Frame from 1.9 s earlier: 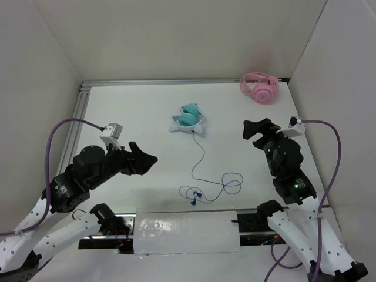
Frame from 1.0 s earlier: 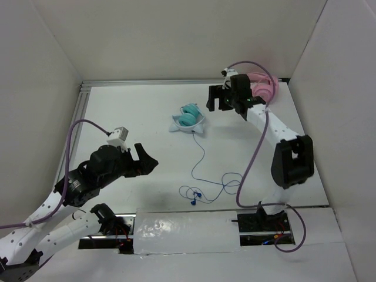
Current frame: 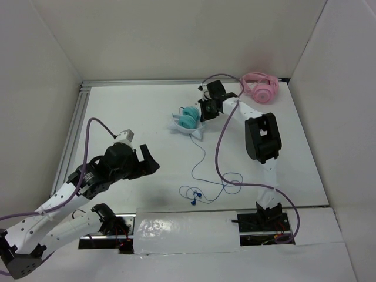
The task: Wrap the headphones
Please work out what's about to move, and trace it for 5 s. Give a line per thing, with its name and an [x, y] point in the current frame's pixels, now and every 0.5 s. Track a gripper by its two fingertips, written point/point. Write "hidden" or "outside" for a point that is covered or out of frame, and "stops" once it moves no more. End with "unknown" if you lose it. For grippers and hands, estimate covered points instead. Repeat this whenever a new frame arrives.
teal cat-ear headphones: [189, 121] [176, 135] [174, 138] [175, 138] [175, 139] [170, 143] [165, 127] [163, 112] [161, 107] [153, 95] [153, 100]
blue headphone cable: [207, 179] [207, 181] [207, 182] [207, 182] [207, 182] [207, 183] [204, 179] [203, 174] [202, 172] [189, 170] [185, 168]
robot's left gripper: [140, 169]/[158, 165] [147, 168]/[165, 161] [146, 167]/[158, 154] [149, 157]/[162, 145] [154, 154]/[165, 144] [155, 155]/[157, 153] [152, 136]/[154, 135] [151, 116]/[153, 115] [150, 116]/[152, 115] [142, 104]/[144, 102] [139, 111]/[140, 109]
robot's right gripper: [202, 121]/[202, 121] [191, 138]/[191, 138] [193, 143]/[193, 143] [191, 143]/[191, 143] [189, 144]/[189, 144] [184, 148]/[184, 148] [180, 146]/[198, 141] [192, 153]/[208, 143] [174, 142]/[186, 132] [169, 161]/[169, 161] [166, 172]/[166, 172]

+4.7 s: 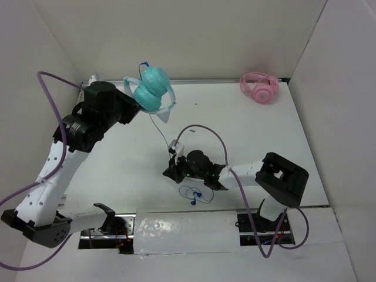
teal cat-ear headphones: [150, 92] [154, 104] [157, 117] [174, 139] [175, 147] [178, 152] [181, 152] [182, 140] [181, 97] [175, 81] [168, 92]
blue headphone cable: [182, 168] [186, 168] [190, 167] [195, 171] [198, 167] [198, 168] [195, 171] [192, 167] [187, 150] [181, 142] [175, 146]
robot's left gripper: [142, 105]/[144, 103] [135, 115]/[136, 113] [143, 126]/[144, 124] [160, 138]/[162, 138] [161, 144]/[163, 145] [165, 146]/[167, 147] [172, 148]/[174, 149] [173, 138]/[175, 139] [170, 93]/[171, 93] [163, 88]/[165, 87] [155, 104]/[157, 102]
robot's right gripper: [163, 172]/[163, 172] [177, 162]/[177, 162] [188, 146]/[188, 146] [195, 124]/[195, 124] [203, 117]/[203, 117] [206, 119]/[206, 119] [197, 126]/[197, 126] [186, 137]/[186, 137] [167, 159]/[167, 159] [163, 183]/[163, 183] [168, 175]/[168, 175]

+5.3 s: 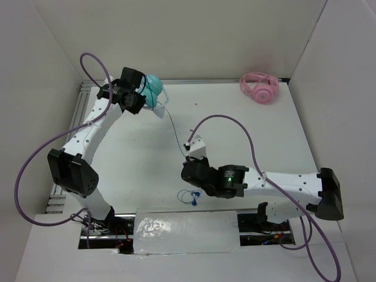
teal cat-ear headphones: [152, 94] [154, 84] [165, 105] [174, 127] [178, 147] [177, 156] [177, 141] [176, 116] [171, 81] [157, 68] [134, 74]
blue headphone cable: [177, 148] [170, 143] [178, 150] [191, 149] [199, 148] [198, 155] [189, 150] [178, 133] [173, 115] [165, 112] [152, 113]
robot's left gripper: [141, 107]/[142, 105] [146, 99]/[147, 97] [153, 115]/[154, 113] [161, 135]/[163, 134] [166, 147]/[167, 147] [166, 150]/[168, 150] [171, 144]/[172, 144] [170, 116]/[171, 116] [163, 79]/[164, 78] [149, 75]/[150, 73] [132, 99]/[133, 97]
robot's right gripper: [191, 167]/[191, 167] [188, 172]/[188, 172] [179, 160]/[179, 160] [206, 121]/[206, 121] [222, 108]/[222, 108] [220, 121]/[220, 121] [192, 143]/[192, 143] [164, 149]/[164, 149] [163, 179]/[163, 179] [168, 190]/[168, 190] [179, 189]/[179, 189]

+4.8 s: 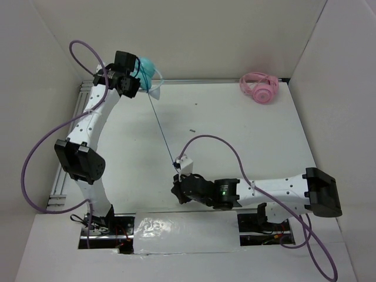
teal cat-ear headphones: [145, 76] [120, 72] [99, 69] [111, 80] [139, 106] [166, 134] [179, 153] [176, 157] [170, 147] [170, 126] [168, 114]
blue headphone cable: [157, 116] [145, 109] [133, 106] [136, 118] [155, 124] [175, 129] [188, 134] [188, 139] [179, 135] [171, 123] [167, 116]
robot's left gripper: [136, 90]/[136, 88] [121, 90]/[121, 88] [99, 91]/[98, 89] [102, 86]/[102, 84] [133, 117]/[134, 116] [158, 140]/[160, 139] [172, 156]/[174, 156] [164, 155]/[165, 155] [161, 148]/[162, 148] [161, 123]/[162, 123] [158, 120]/[160, 118]
robot's right gripper: [172, 190]/[172, 190] [192, 192]/[192, 192] [195, 177]/[195, 177] [181, 190]/[181, 190] [190, 141]/[190, 141] [211, 96]/[211, 96] [214, 81]/[214, 81] [231, 108]/[231, 108] [218, 122]/[218, 122] [184, 144]/[184, 144] [162, 159]/[163, 159]

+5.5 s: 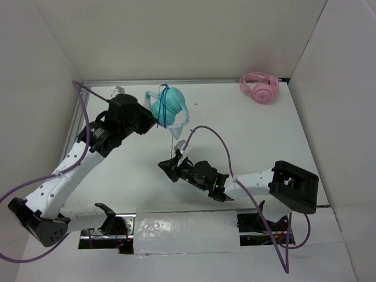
teal cat-ear headphones: [168, 108] [170, 113] [174, 117] [185, 125] [190, 139] [188, 155] [186, 162] [186, 162] [189, 162] [190, 161] [192, 160]
blue headphone cable: [165, 115] [166, 119] [171, 120] [182, 127] [188, 139] [187, 153] [186, 158] [186, 158] [189, 156] [190, 156] [192, 155]
robot's left gripper: [158, 118]/[159, 116] [157, 124]/[158, 122] [161, 127]/[162, 125] [171, 128]/[173, 128] [172, 143]/[174, 144] [175, 151]/[176, 151] [175, 158]/[177, 159] [177, 158]/[178, 158] [178, 157]/[180, 157] [179, 156]/[180, 157] [175, 153]/[184, 156]
robot's right gripper: [158, 164]/[159, 163] [161, 166]/[161, 166] [165, 157]/[165, 156] [174, 151]/[174, 151] [187, 151]/[188, 150] [188, 157]/[189, 156] [192, 154]/[193, 153] [194, 151]/[197, 148] [195, 150]/[203, 143] [201, 150]/[211, 144] [204, 147]/[219, 141]

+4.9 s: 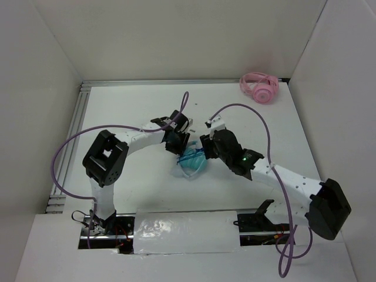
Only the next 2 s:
robot's left gripper: [177, 154]/[183, 156] [171, 150]/[184, 153] [166, 137]/[184, 140] [135, 151]/[154, 148] [129, 162]/[147, 155]
robot's right gripper: [204, 147]/[216, 141] [204, 145]/[223, 137] [208, 141]/[228, 136] [245, 139]/[264, 148] [267, 142]/[282, 157]

